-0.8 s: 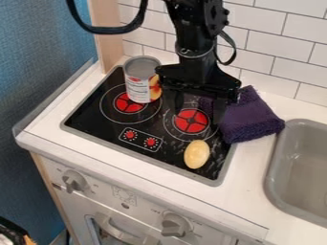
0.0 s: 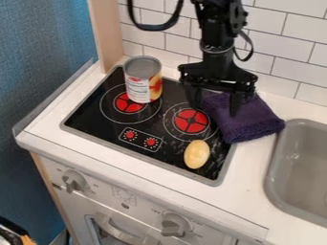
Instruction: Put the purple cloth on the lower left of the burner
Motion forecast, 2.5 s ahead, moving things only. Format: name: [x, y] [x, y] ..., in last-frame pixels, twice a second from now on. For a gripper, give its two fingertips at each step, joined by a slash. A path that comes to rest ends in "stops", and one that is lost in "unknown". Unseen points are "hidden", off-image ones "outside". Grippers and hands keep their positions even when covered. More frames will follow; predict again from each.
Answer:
purple cloth: [241, 115] [241, 115] [241, 115] [219, 118] [174, 123] [131, 123]
labeled tin can: [143, 80] [143, 80] [143, 80] [143, 80] [139, 77] [131, 71]
black robot gripper: [195, 107]/[234, 116] [214, 105]/[251, 111] [219, 108]/[252, 115] [197, 112]/[228, 118] [151, 118]/[182, 121] [109, 121]/[142, 122]

